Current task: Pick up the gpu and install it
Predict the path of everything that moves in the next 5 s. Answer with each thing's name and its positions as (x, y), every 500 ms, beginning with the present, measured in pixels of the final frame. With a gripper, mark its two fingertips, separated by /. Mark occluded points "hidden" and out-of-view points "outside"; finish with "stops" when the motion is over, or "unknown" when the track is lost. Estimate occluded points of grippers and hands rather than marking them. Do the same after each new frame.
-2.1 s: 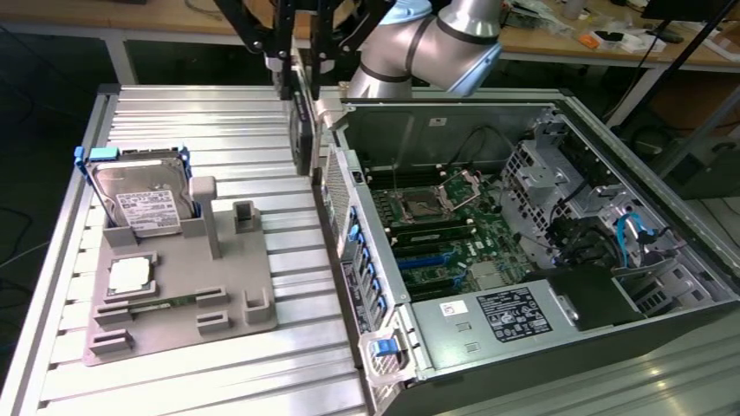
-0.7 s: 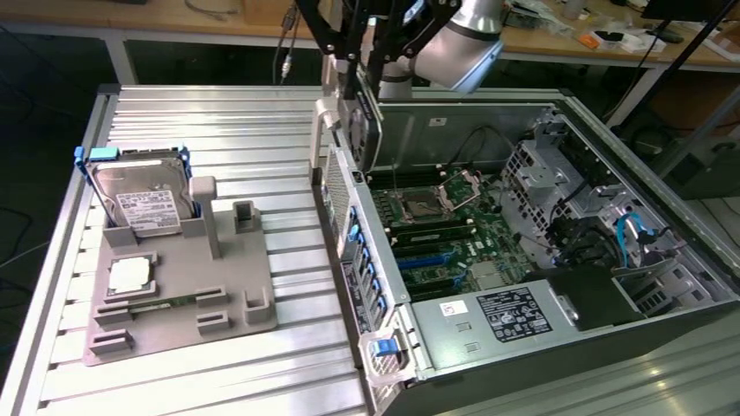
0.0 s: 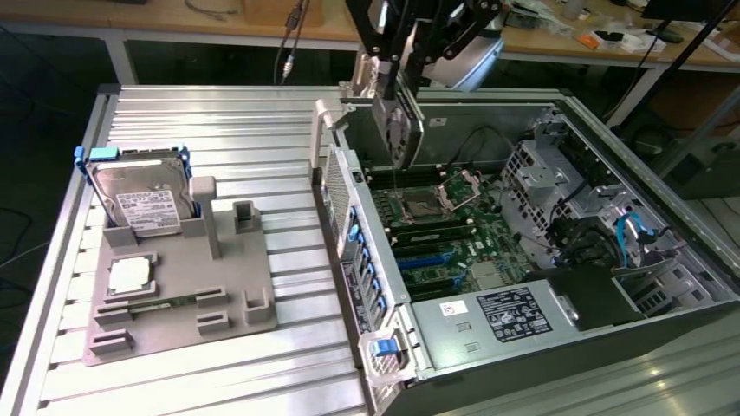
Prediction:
graphics card with black fan: (394, 113) (415, 112) (434, 111) (452, 110) (468, 109) (482, 109) (498, 107) (510, 106) (515, 106) stops
gripper: (401, 94)/(384, 94) (423, 94)/(407, 94) (441, 94)/(425, 94) (458, 94)/(443, 94) (475, 94)/(460, 93) (491, 94)/(476, 93) (507, 94)/(493, 93) (522, 94)/(508, 93) (532, 94)/(518, 93) stops

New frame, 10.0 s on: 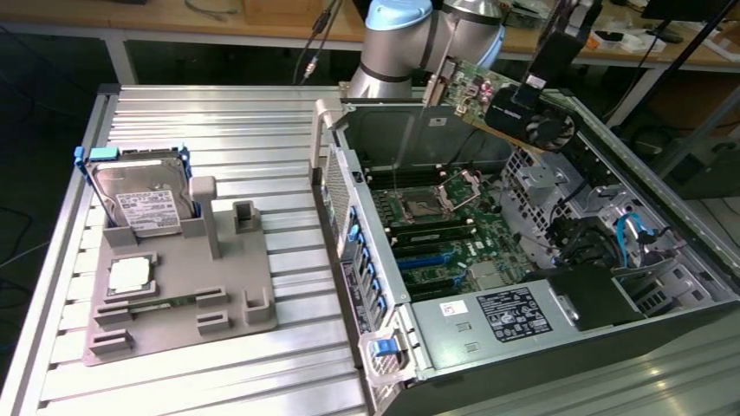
graphics card with black fan: (504, 106) (502, 109) (500, 111) (498, 113) (497, 118) (495, 122) (493, 131) (488, 142) (478, 158) (467, 175) (457, 191)
gripper: (524, 94)/(522, 102) (523, 95)/(523, 103) (522, 97)/(523, 105) (519, 100)/(522, 109) (517, 104)/(521, 113) (515, 107)/(520, 116) (513, 111)/(519, 120) (507, 121)/(514, 131) (496, 146)/(503, 156) (470, 175)/(475, 184) (463, 188)/(468, 198)

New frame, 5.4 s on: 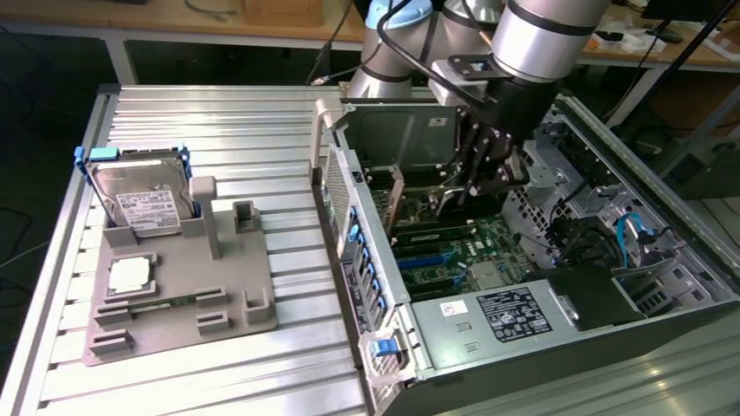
graphics card with black fan: (449, 205) (447, 209) (446, 212) (445, 216) (443, 218) (442, 222) (441, 225) (440, 228) (438, 230) stops
gripper: (460, 190)/(466, 200) (457, 194)/(462, 204) (457, 198)/(462, 208) (456, 202)/(462, 212) (455, 205)/(461, 216) (454, 209)/(459, 220) (452, 213)/(457, 223) (450, 216)/(455, 227) (449, 219)/(454, 229) (445, 222)/(450, 232) (443, 223)/(447, 233)

